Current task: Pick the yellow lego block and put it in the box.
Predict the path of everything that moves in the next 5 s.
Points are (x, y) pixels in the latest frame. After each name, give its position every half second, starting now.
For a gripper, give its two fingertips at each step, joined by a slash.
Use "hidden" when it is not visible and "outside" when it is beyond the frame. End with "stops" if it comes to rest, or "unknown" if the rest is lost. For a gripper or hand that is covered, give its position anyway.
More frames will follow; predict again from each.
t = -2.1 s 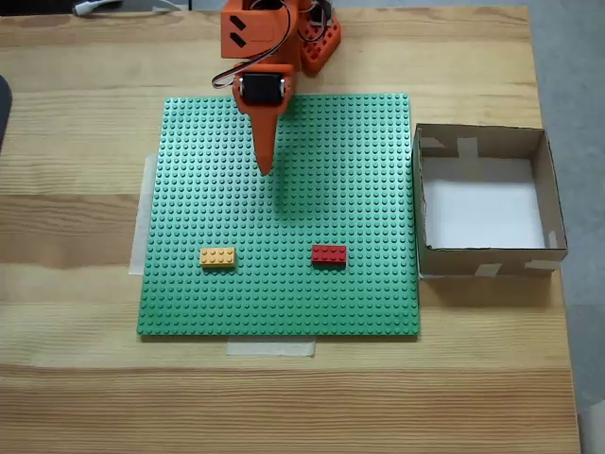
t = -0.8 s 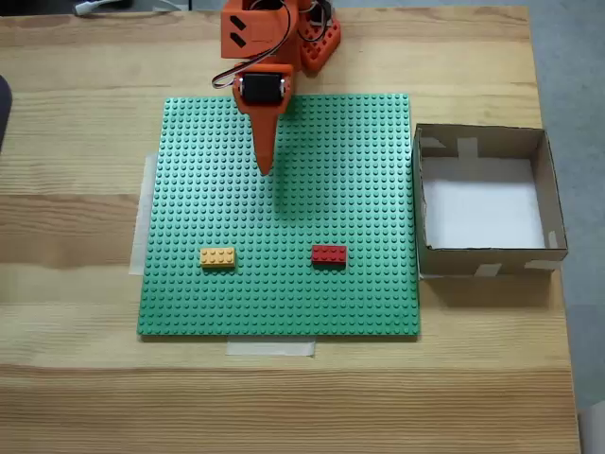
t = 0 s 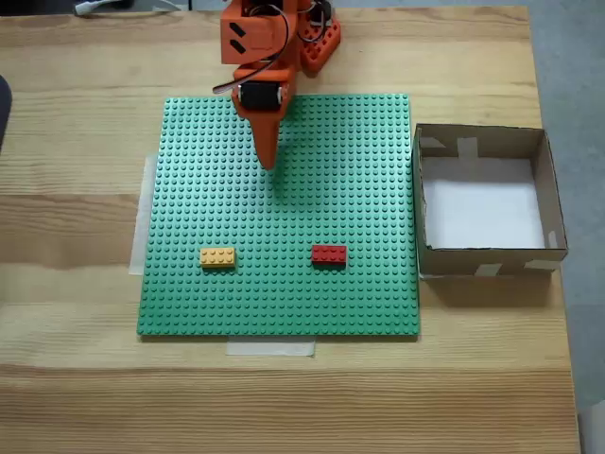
orange robot gripper: (268, 168)/(268, 166) (220, 169)/(221, 166) (201, 209)/(202, 205) (191, 239)/(196, 221) (194, 252)/(199, 228) (193, 262)/(199, 236) (192, 271)/(199, 242) (197, 273)/(203, 244) (215, 276)/(218, 246) (218, 273)/(221, 246) (218, 269)/(220, 248)

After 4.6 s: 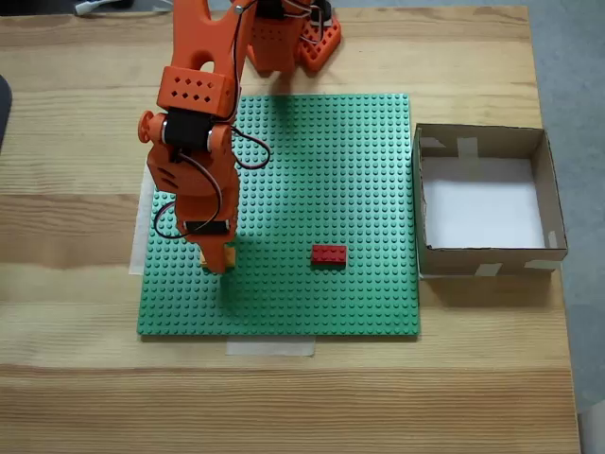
yellow lego block: (217, 257) (219, 255) (222, 218) (225, 181) (248, 146) (352, 123) (442, 128) (480, 164) (484, 194) (484, 213) (486, 219)
orange robot gripper: (218, 272)/(221, 246) (217, 268)/(219, 249) (221, 232)/(223, 213) (225, 196)/(227, 176) (250, 162)/(251, 142) (361, 137)/(354, 119) (456, 141)/(442, 125) (493, 176)/(477, 160) (495, 205)/(480, 190) (504, 217)/(482, 201) (484, 182)/(463, 167)

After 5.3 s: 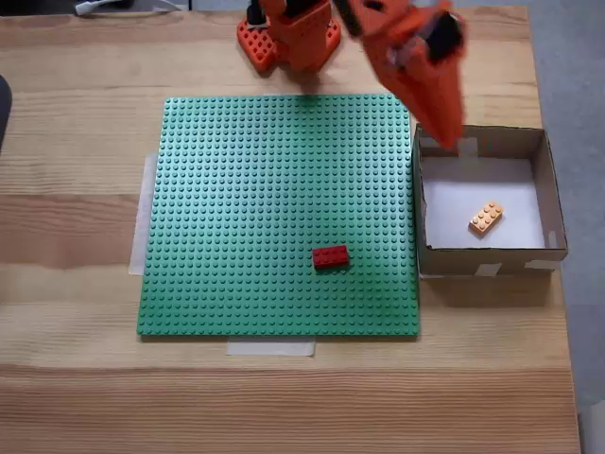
orange robot gripper: (452, 149)/(441, 137) (381, 158)/(374, 149) (309, 166)/(307, 162) (279, 174)/(279, 171) (276, 179)/(276, 176) (278, 175)/(278, 172) stops

